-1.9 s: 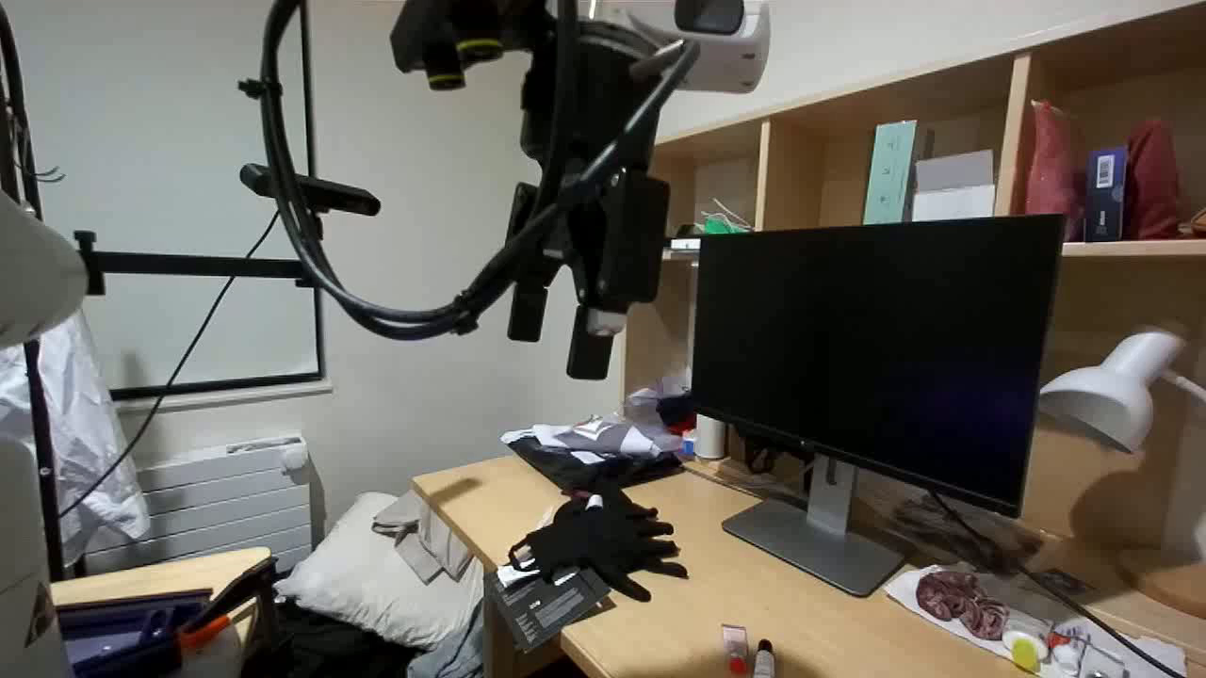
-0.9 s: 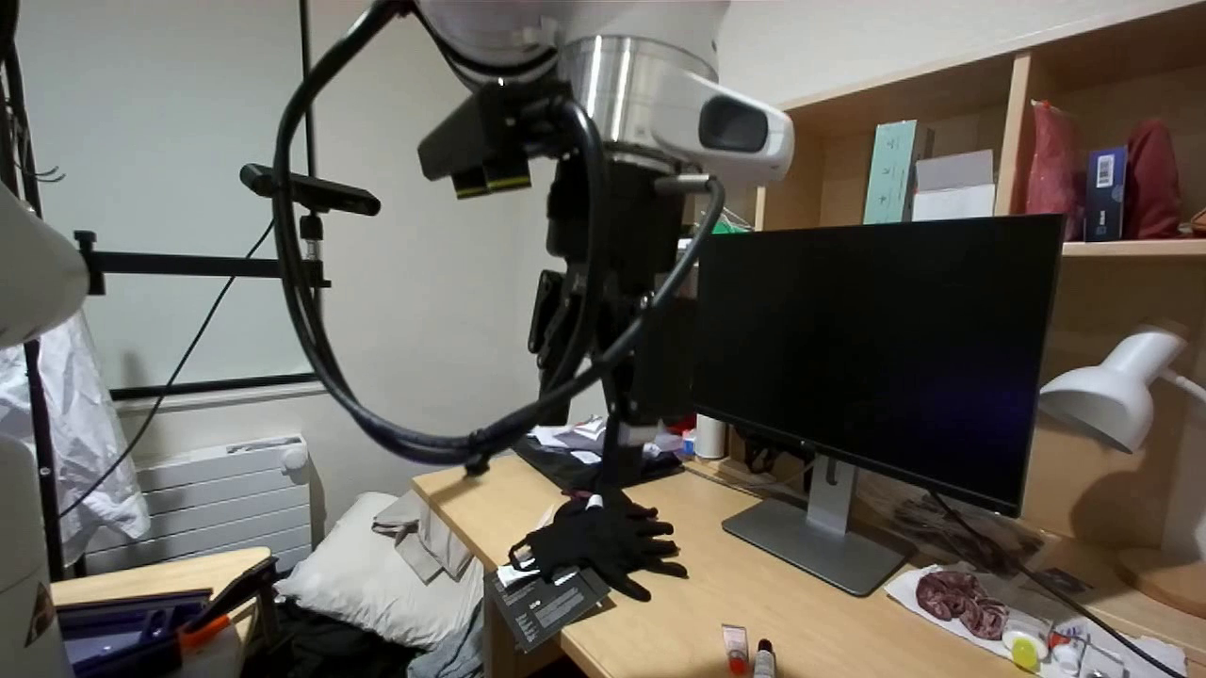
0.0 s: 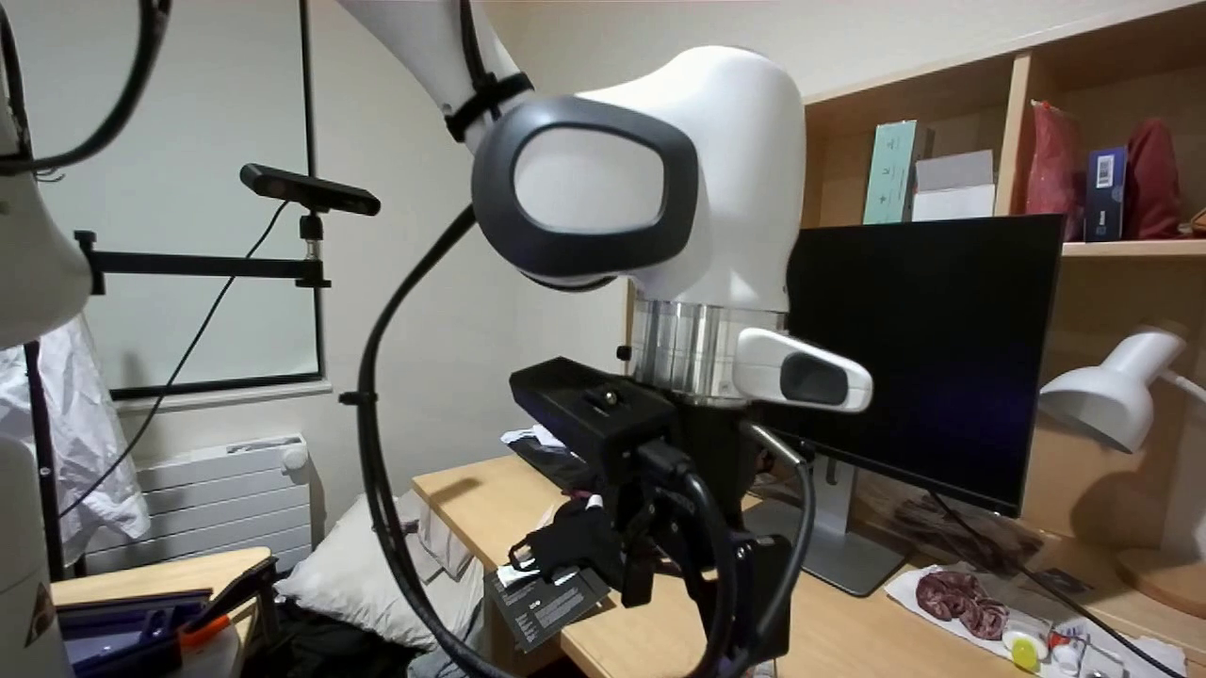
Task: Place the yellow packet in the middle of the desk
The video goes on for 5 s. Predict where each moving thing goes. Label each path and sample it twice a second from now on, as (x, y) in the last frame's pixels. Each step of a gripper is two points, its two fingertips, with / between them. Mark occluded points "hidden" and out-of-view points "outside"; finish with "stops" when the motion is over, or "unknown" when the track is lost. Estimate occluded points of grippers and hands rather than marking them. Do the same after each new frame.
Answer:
gripper: outside/(639, 610) outside/(669, 639) outside outside outside outside outside outside outside outside outside

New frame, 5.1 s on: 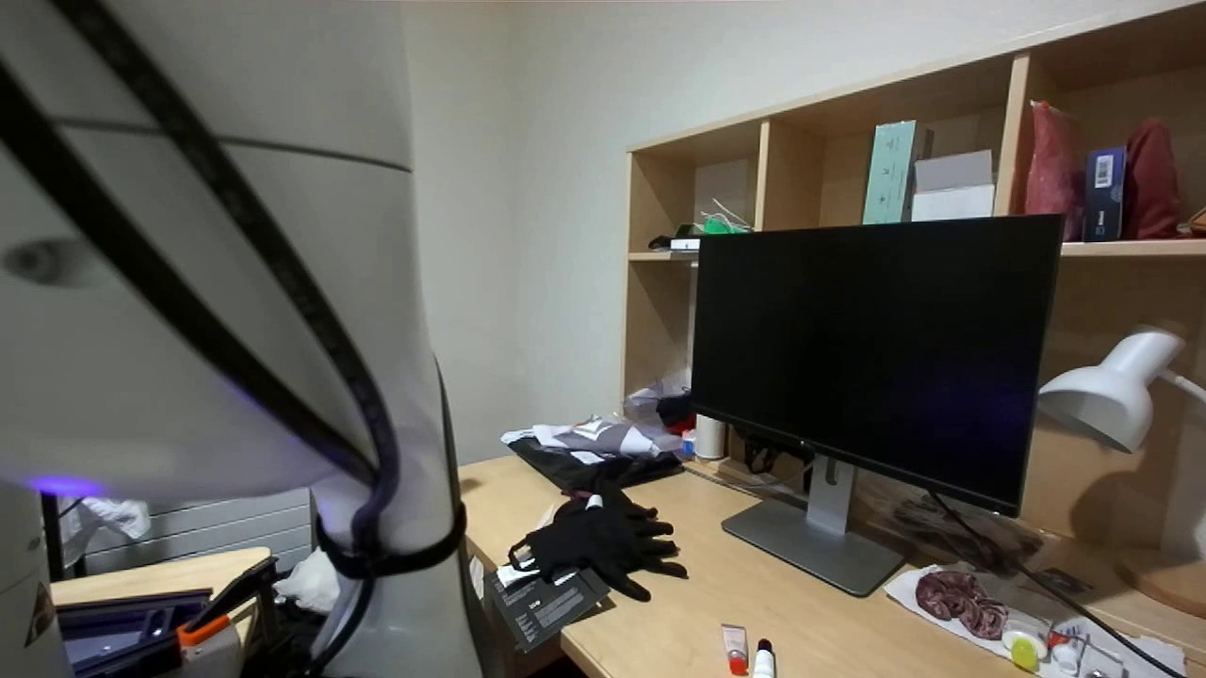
yellow packet: hidden hidden hidden hidden hidden hidden hidden (616, 536) (644, 521) (665, 519) (657, 568)
gripper: outside outside outside outside outside (613, 595)/(594, 585) (624, 540)/(606, 532) (624, 536)/(607, 528) (664, 502)/(649, 494) (669, 529)/(654, 520) (660, 581)/(646, 572)

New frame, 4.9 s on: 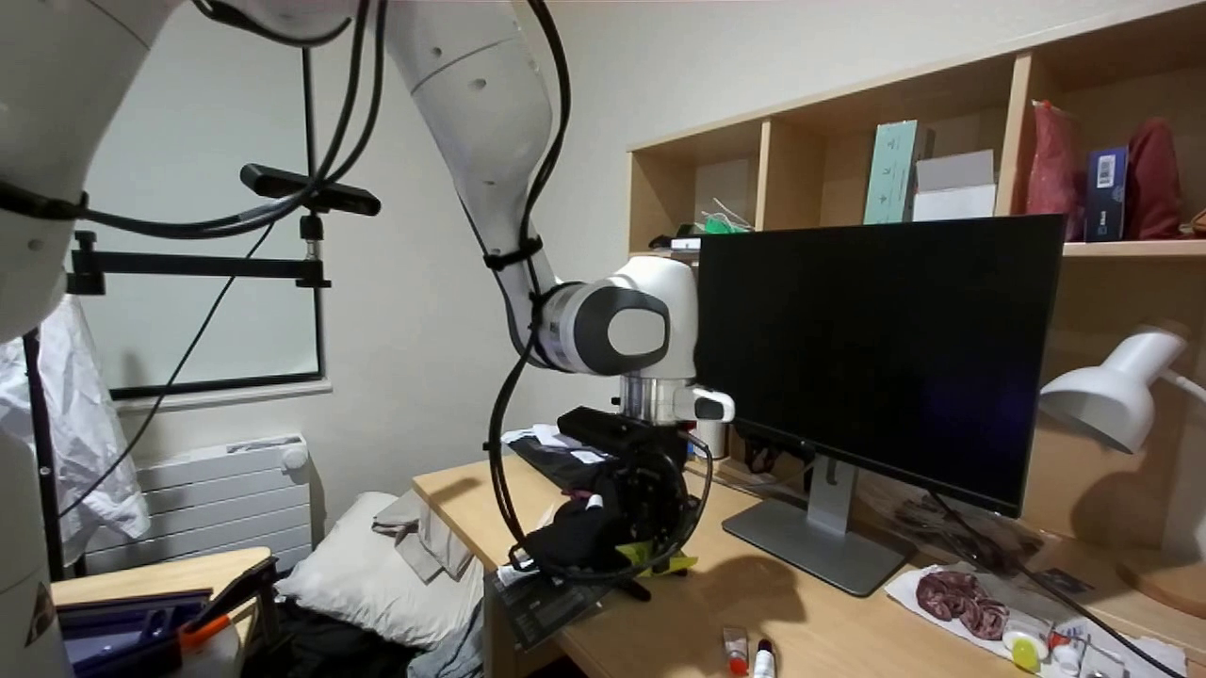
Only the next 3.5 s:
yellow packet: (656, 559) (661, 591) (669, 616) (675, 631) stops
gripper: (659, 570)/(645, 561) (663, 605)/(649, 594) (674, 629)/(659, 618) (681, 640)/(663, 627) (702, 600)/(660, 573) (698, 474)/(656, 451) (689, 400)/(649, 379) unknown

